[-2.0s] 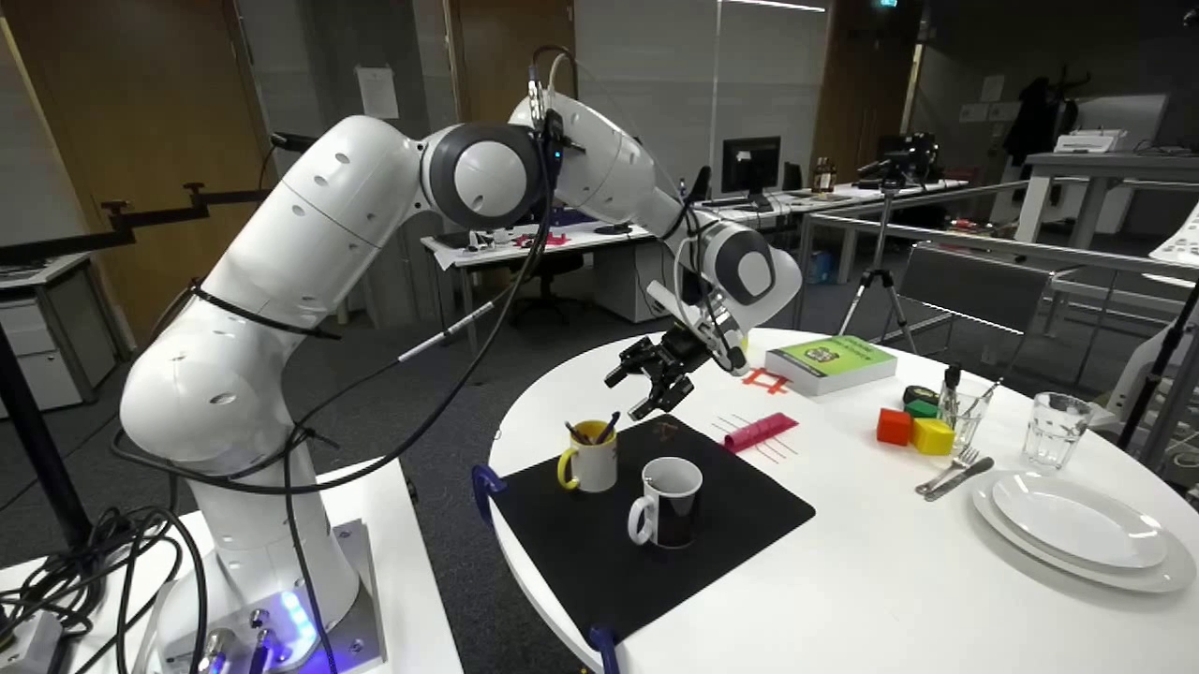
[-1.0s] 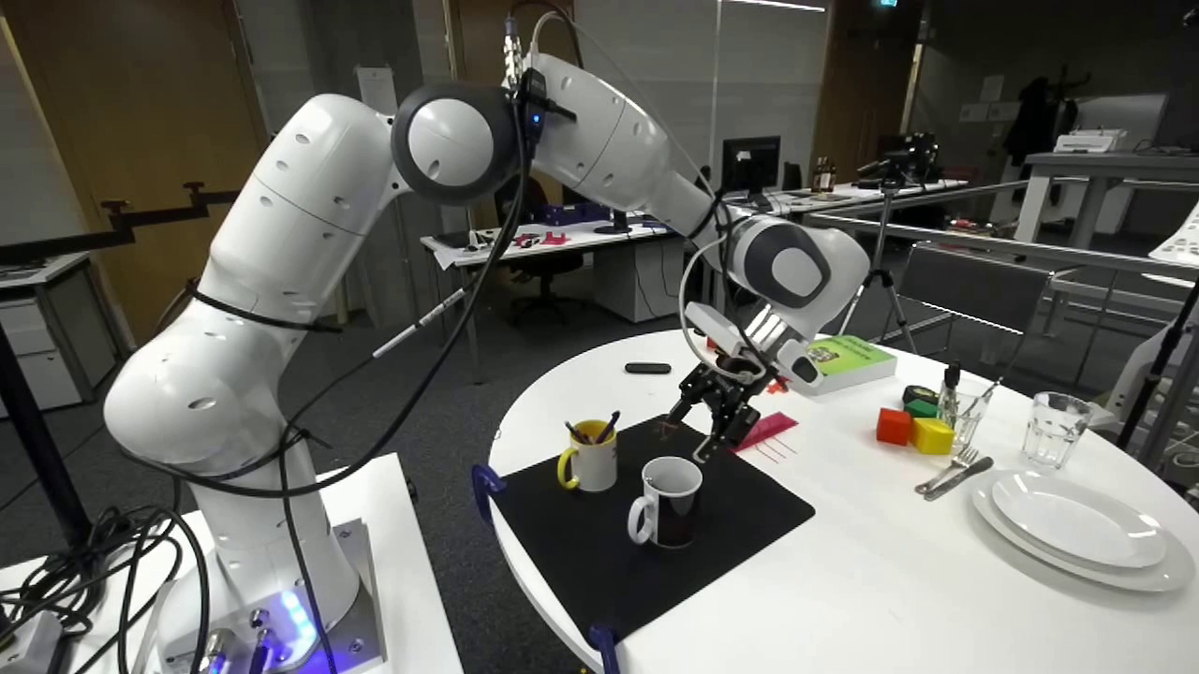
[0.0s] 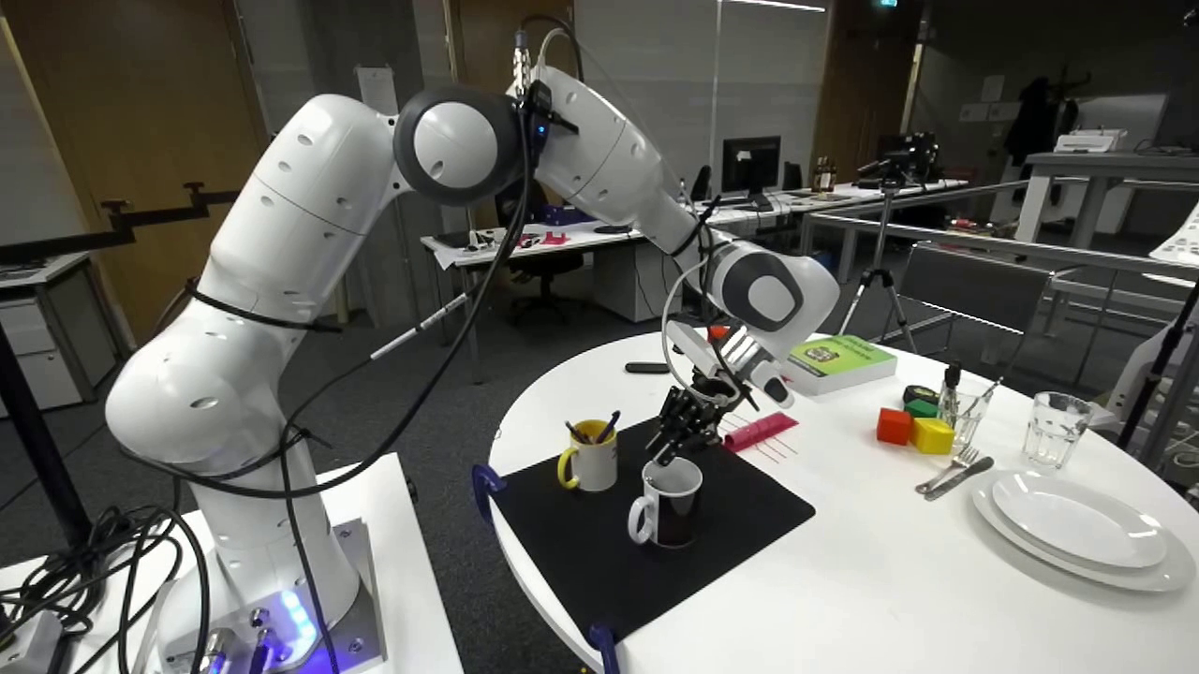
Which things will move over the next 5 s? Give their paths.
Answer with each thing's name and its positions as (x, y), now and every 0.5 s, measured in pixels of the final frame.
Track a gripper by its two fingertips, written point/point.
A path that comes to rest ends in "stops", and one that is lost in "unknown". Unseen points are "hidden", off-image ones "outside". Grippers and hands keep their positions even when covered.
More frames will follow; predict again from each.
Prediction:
gripper: (659, 467)/(651, 455) (649, 471)/(646, 467) (651, 474)/(648, 470) (656, 482)/(647, 466) (654, 479)/(651, 475) (660, 488)/(649, 470) (656, 487)/(648, 476) stops

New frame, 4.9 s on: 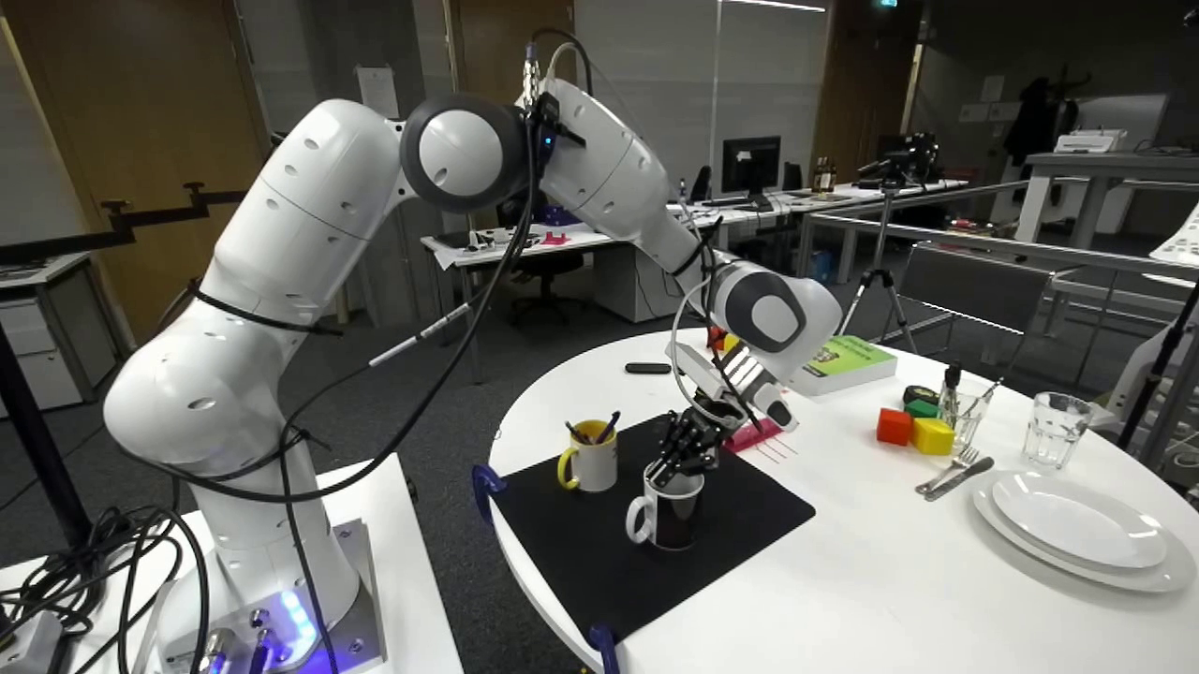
dark pen: (665, 505) (670, 504) (675, 476) (670, 439) (631, 379) (605, 355) (590, 360) (591, 368) (584, 384) (578, 399) (576, 413)
gripper: (654, 487)/(651, 484) (667, 490)/(665, 486) (678, 472)/(676, 467) (671, 425)/(669, 421) (630, 352)/(627, 348) (606, 335)/(603, 331) (596, 343)/(593, 339) (595, 349)/(593, 346) (589, 366)/(587, 363) (585, 382)/(583, 379) (584, 394)/(582, 390)

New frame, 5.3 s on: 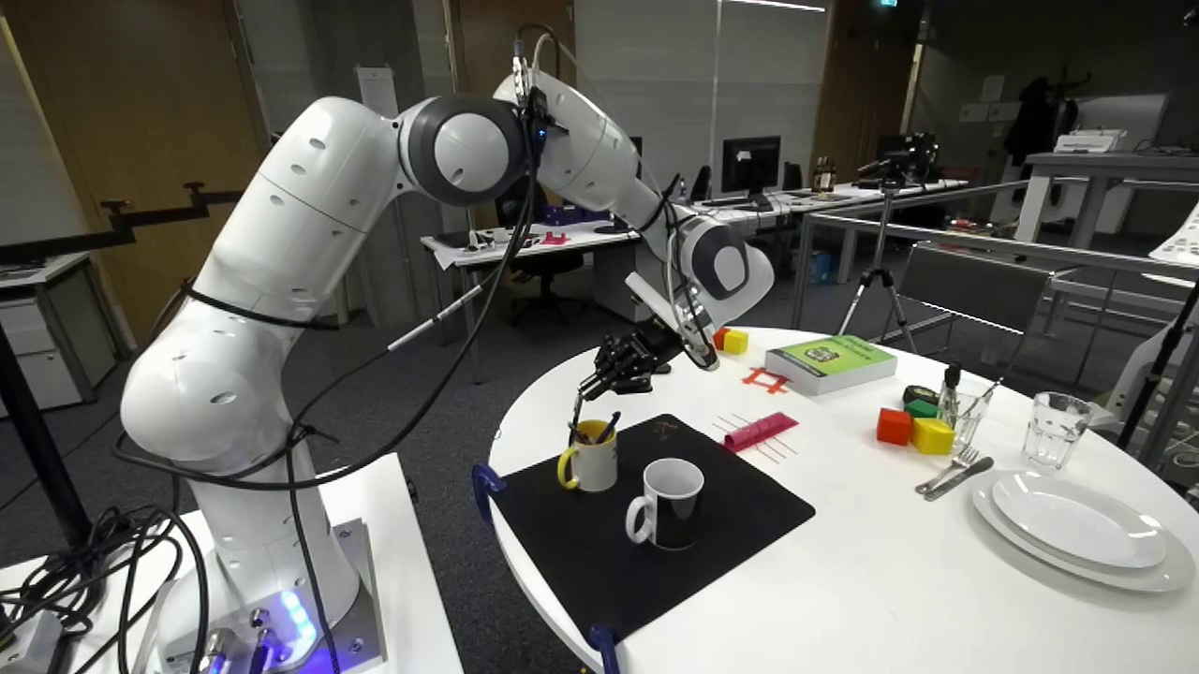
dark pen: (575, 419) (578, 414) (586, 401) (589, 400) (587, 407) (587, 417) (589, 429) (590, 438) stops
gripper: (584, 400)/(581, 396) (586, 397)/(583, 394) (599, 378)/(596, 375) (601, 375)/(598, 372) (597, 385)/(595, 382) (596, 395)/(593, 393) (594, 413)/(592, 410) (593, 424)/(590, 422) (607, 428)/(591, 413) (645, 400)/(618, 378) (663, 346)/(634, 327)

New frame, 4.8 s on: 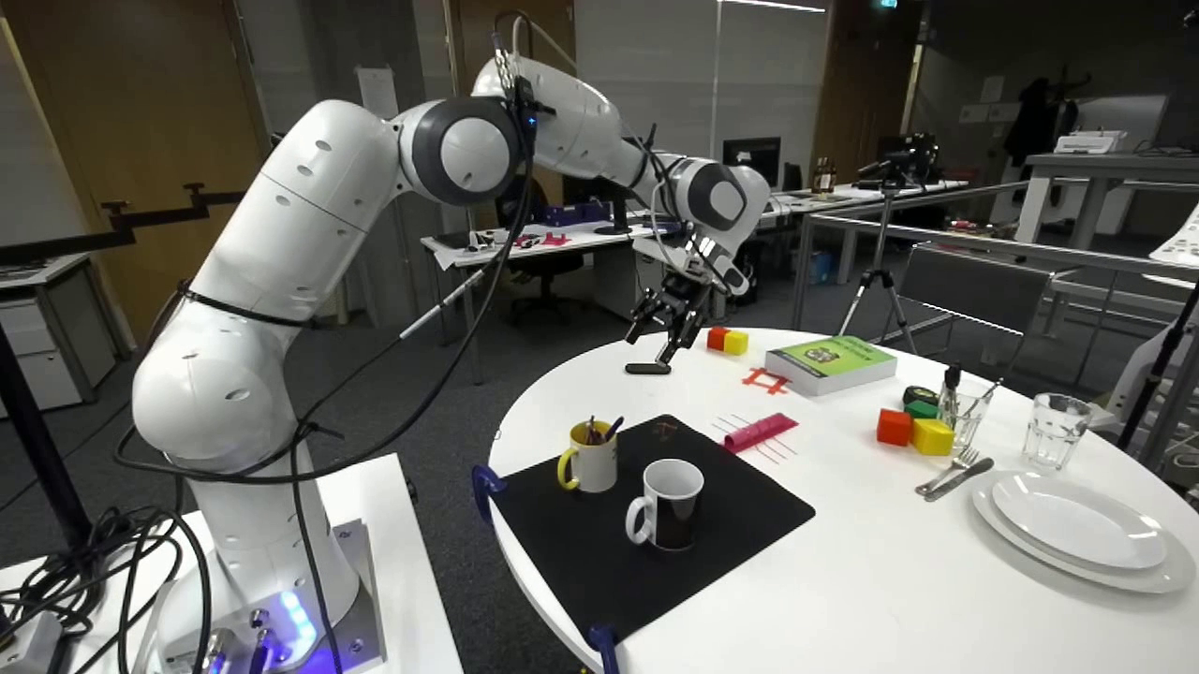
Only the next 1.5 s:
gripper: (659, 367)/(630, 347) (666, 319)/(636, 302) (648, 288)/(618, 273) (645, 293)/(616, 278)

